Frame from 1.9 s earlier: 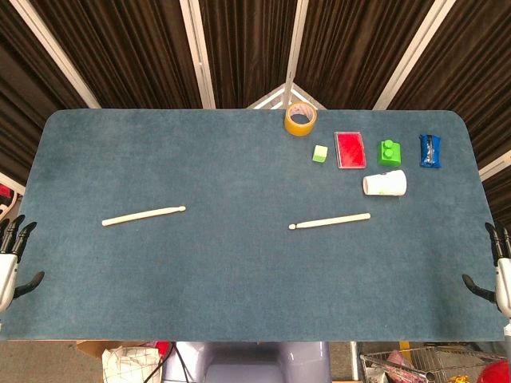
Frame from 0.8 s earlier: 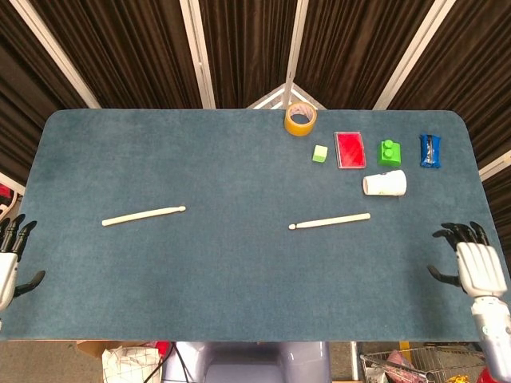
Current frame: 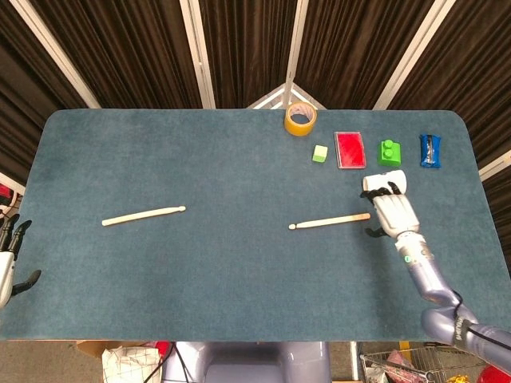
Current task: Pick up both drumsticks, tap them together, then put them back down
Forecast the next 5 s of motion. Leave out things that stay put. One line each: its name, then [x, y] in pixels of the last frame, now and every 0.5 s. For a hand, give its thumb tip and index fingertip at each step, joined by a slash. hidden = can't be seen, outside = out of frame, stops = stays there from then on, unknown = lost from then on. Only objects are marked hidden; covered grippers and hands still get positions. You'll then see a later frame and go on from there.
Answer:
left robot hand: [39, 271]/[31, 221] [41, 271]/[33, 221] [40, 270]/[33, 220] [39, 270]/[32, 220] [41, 270]/[34, 221] [42, 270]/[35, 221] [42, 270]/[35, 221] [43, 270]/[35, 221] [45, 270]/[37, 221] [43, 269]/[35, 220] [36, 257]/[27, 210]
right robot hand: [366, 230]/[361, 196] [347, 232]/[343, 207] [339, 232]/[336, 215] [335, 231]/[333, 218] [334, 230]/[332, 219] [333, 229]/[332, 219] [332, 228]/[330, 219] [331, 227]/[330, 219] [331, 227]/[330, 219] [331, 227]/[329, 218] [330, 221]/[331, 212]

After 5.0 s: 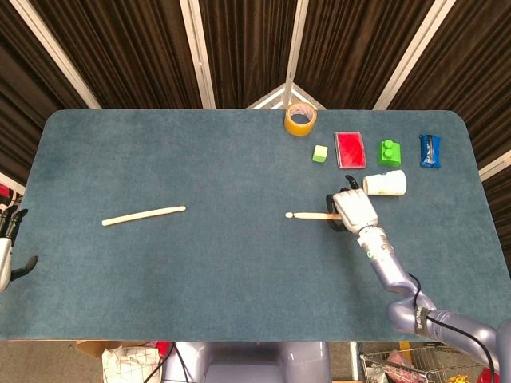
wooden drumstick: [144, 215] [144, 215] [144, 215] [144, 215] [144, 215] [144, 216] [145, 219] [147, 225] [148, 228] [141, 228] [133, 226]
wooden drumstick: [328, 216] [343, 200] [351, 197] [360, 193] [370, 192] [374, 191] [377, 190] [379, 190] stops
left robot hand: [36, 257]/[27, 210] [34, 242]/[29, 198] [72, 229]/[69, 197] [107, 222]/[106, 200] [125, 225]/[125, 209] [133, 227]/[132, 214] [138, 229]/[137, 218] [142, 232]/[142, 222] [144, 234]/[144, 225] [138, 235]/[139, 225] [130, 233]/[131, 222]
right robot hand: [330, 221]/[331, 212] [343, 206]/[346, 196] [351, 202]/[354, 193] [361, 199]/[364, 190] [370, 197]/[373, 188] [375, 196]/[379, 187] [378, 195]/[382, 187] [380, 195]/[384, 187] stops

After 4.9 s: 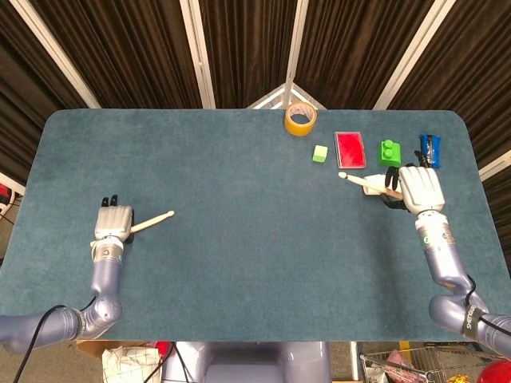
wooden drumstick: [133, 229] [134, 215] [152, 194] [177, 198] [197, 200] [214, 202] [233, 205] [241, 207] [248, 208] [243, 206] [196, 214]
wooden drumstick: [382, 189] [379, 188] [373, 185] [348, 176] [320, 172] [298, 179] [289, 188] [284, 195] [285, 198] [288, 198] [330, 193]
left robot hand: [130, 235]/[131, 225] [132, 222]/[133, 211] [152, 199]/[151, 190] [180, 202]/[179, 193] [203, 204]/[201, 194] [217, 207]/[214, 197] [232, 211]/[229, 201] [240, 212]/[237, 203] [247, 214]/[244, 204] [241, 211]/[238, 202] [192, 219]/[191, 209]
right robot hand: [382, 195]/[386, 186] [379, 193]/[384, 184] [374, 191]/[378, 182] [348, 182]/[354, 172] [321, 179]/[326, 169] [299, 186]/[304, 176] [291, 194]/[295, 184] [287, 200]/[291, 191] [287, 204]/[291, 195] [290, 204]/[293, 194] [331, 199]/[335, 190]

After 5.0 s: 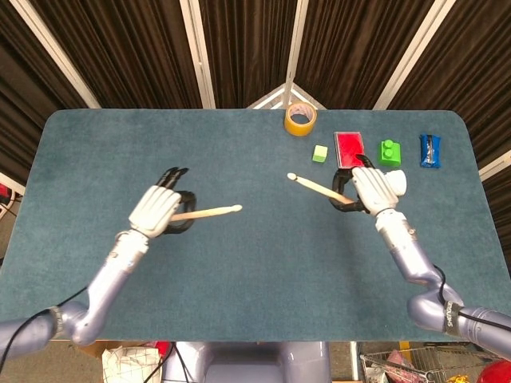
wooden drumstick: [196, 214] [147, 217] [144, 220] [146, 217] stops
wooden drumstick: [330, 193] [339, 202] [346, 204] [350, 203] [350, 208] [333, 224] [314, 231] stops
left robot hand: [192, 219]/[191, 209] [144, 223]/[145, 213] [141, 225]/[143, 215] [141, 224]/[148, 209] [135, 218]/[147, 188] [121, 202]/[127, 162] [116, 199]/[121, 157] [112, 199]/[116, 157] [111, 199]/[115, 158] [108, 197]/[111, 154] [94, 227]/[96, 177]
right robot hand: [331, 199]/[335, 190] [340, 207]/[344, 198] [346, 210]/[351, 200] [350, 209]/[355, 200] [351, 214]/[355, 204] [336, 230]/[337, 220] [315, 236]/[315, 226] [317, 236]/[316, 225] [320, 235]/[314, 216] [324, 234]/[313, 203] [355, 236]/[353, 189]

